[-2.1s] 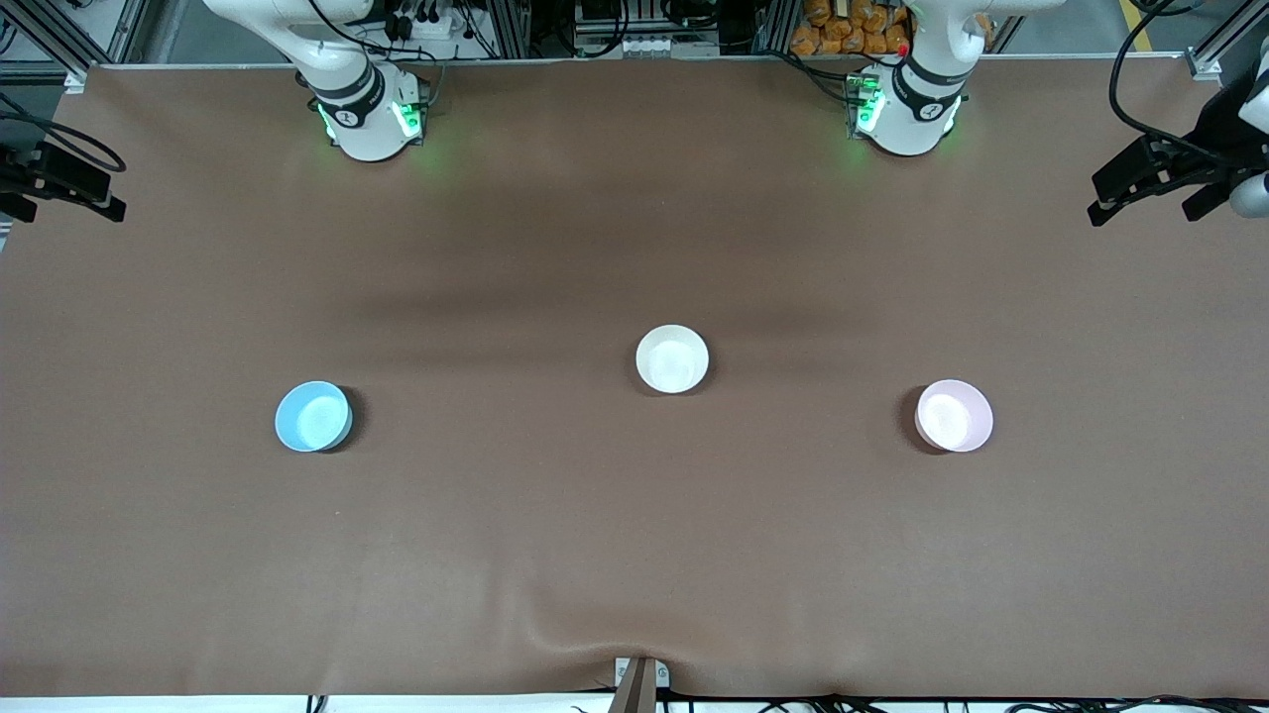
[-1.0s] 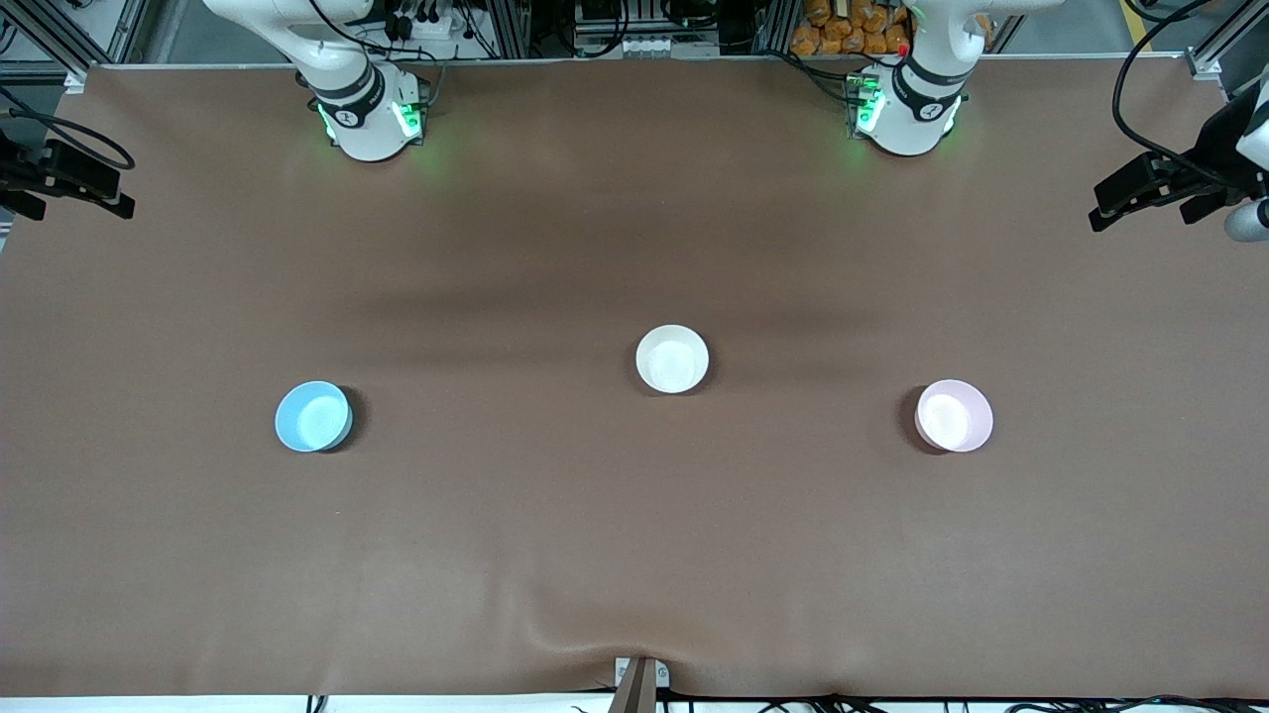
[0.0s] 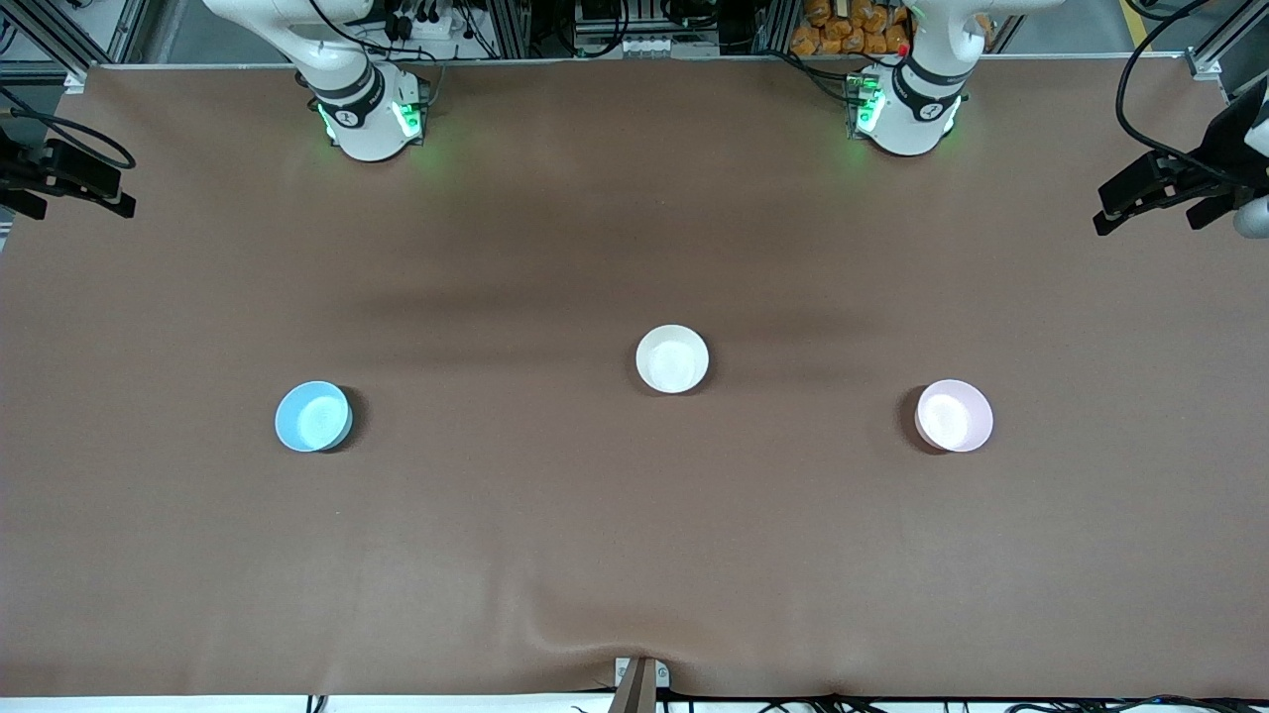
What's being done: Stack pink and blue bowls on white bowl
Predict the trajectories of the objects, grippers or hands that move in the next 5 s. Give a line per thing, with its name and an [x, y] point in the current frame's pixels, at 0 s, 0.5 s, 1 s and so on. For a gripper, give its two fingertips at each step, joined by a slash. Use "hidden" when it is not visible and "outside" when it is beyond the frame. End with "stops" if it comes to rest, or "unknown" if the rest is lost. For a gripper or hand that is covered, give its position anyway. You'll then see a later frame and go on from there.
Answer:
pink bowl: [954, 416] [954, 416] [954, 416] [954, 416] [954, 416] [954, 416] [954, 416] [954, 416] [949, 417] [923, 415] [871, 396]
robot's left gripper: [1101, 229]/[1186, 222] [1101, 231]/[1186, 224] [1093, 266]/[1174, 258] [1045, 363]/[1112, 354] [1009, 387]/[1069, 380] [987, 398]/[1045, 391] [968, 407]/[1024, 401] [955, 416]/[1005, 410] [961, 419]/[981, 416] [945, 421]/[948, 421] [909, 396]/[911, 396]

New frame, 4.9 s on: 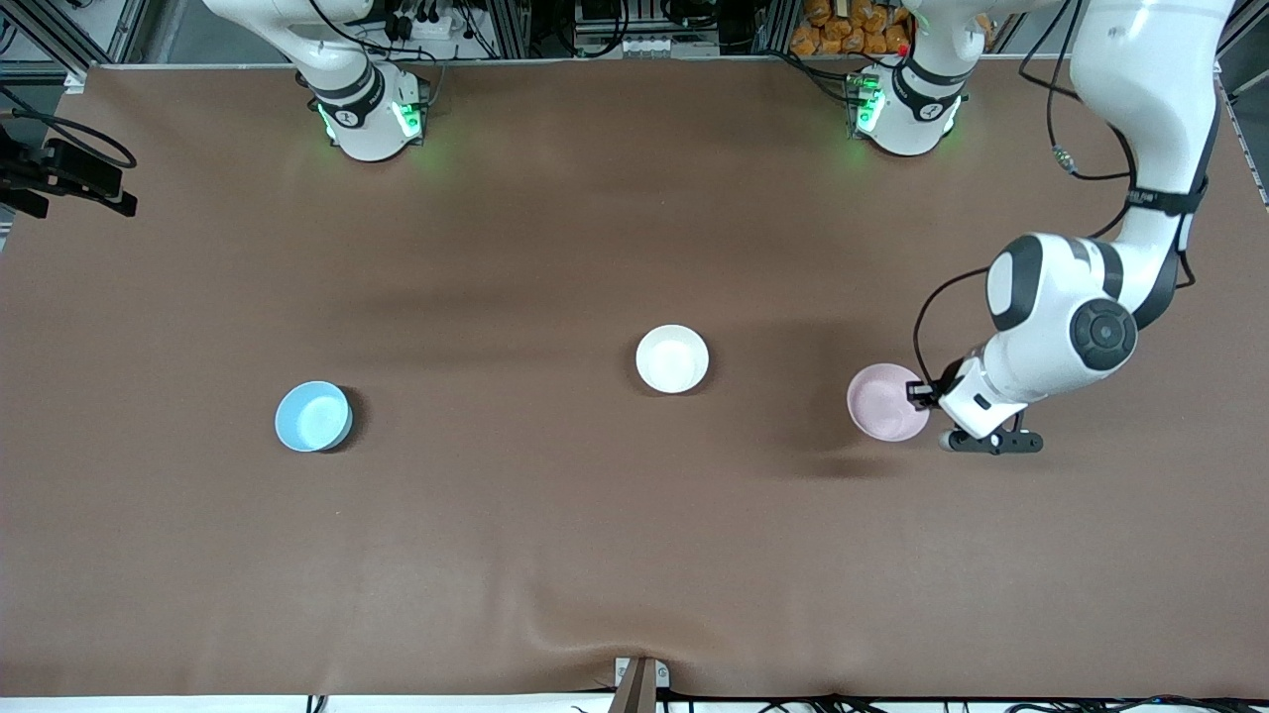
pink bowl: [888, 402] [827, 379] [743, 352] [682, 349] [669, 345] [669, 345] [670, 346] [670, 349] stops
robot's left gripper: [919, 406]/[921, 406] [858, 380]/[860, 380] [773, 353]/[775, 353] [709, 347]/[711, 347] [698, 343]/[700, 343] [700, 346]/[702, 346] [701, 346]/[702, 346] [700, 345]/[702, 345] [692, 351]/[711, 349] [816, 385]/[875, 371] [960, 356]/[1029, 341]
robot's right gripper: [49, 209]/[131, 208] [49, 209]/[131, 208] [48, 209]/[130, 208] [60, 213]/[142, 210] [119, 257]/[194, 253] [182, 321]/[239, 325] [211, 390]/[262, 397] [238, 402]/[287, 409] [262, 399]/[301, 404] [280, 408]/[284, 408] [277, 407]/[278, 408]

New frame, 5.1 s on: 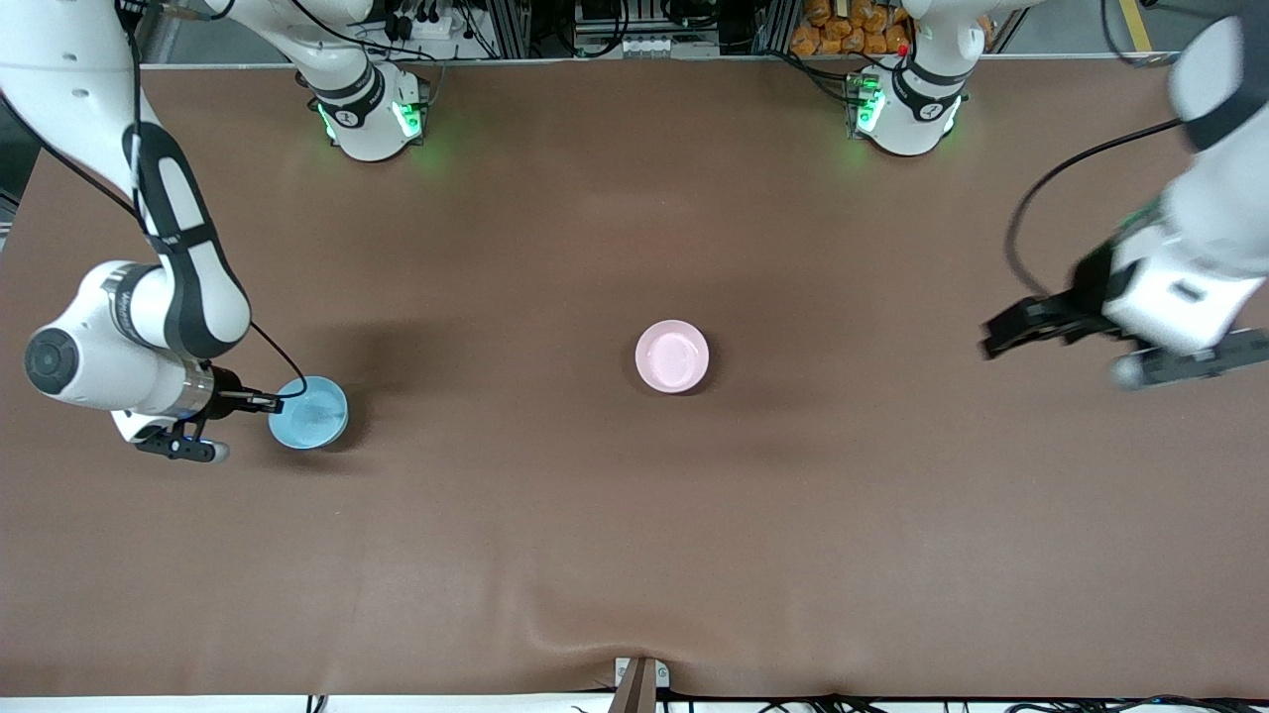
blue bowl: [307, 412] [331, 388] [406, 376] [504, 371] [604, 366] [655, 368] [673, 363] stops
robot's left gripper: [990, 351]/[1061, 337] [1087, 305]/[1168, 292] [1096, 275]/[1182, 266] [1088, 249]/[1174, 239] [1074, 228]/[1163, 220] [1070, 223]/[1156, 216] [1075, 225]/[1160, 216] [1074, 232]/[1158, 224] [1080, 238]/[1164, 229] stops
robot's right gripper: [274, 406]/[276, 406] [296, 382]/[297, 382] [374, 369]/[375, 369] [478, 350]/[479, 351] [579, 346]/[580, 347] [632, 348]/[633, 349] [649, 342]/[650, 343] [649, 337]/[650, 337] [643, 336]/[645, 338] [608, 342]/[639, 368] [444, 358]/[493, 383]

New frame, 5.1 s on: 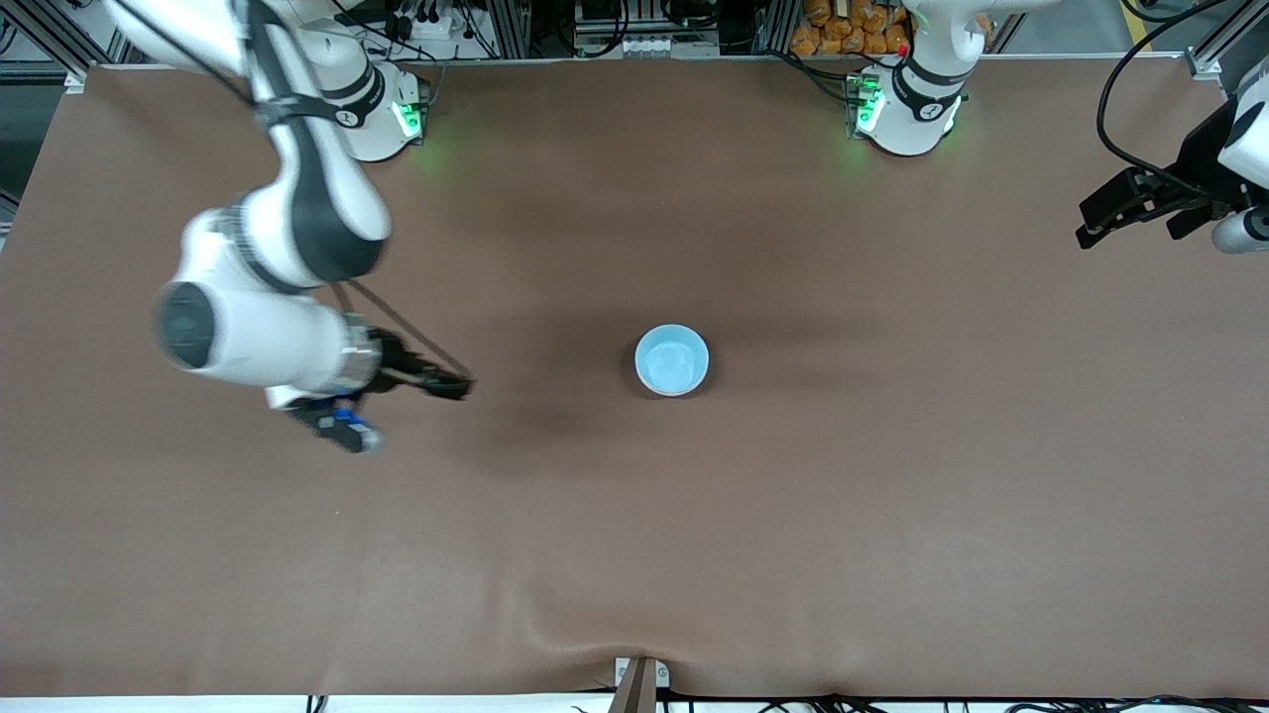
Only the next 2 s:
robot's right gripper: [415, 362]/[465, 386] [250, 349]/[304, 363] [131, 299]/[193, 297] [71, 254]/[142, 258] [59, 252]/[137, 256]

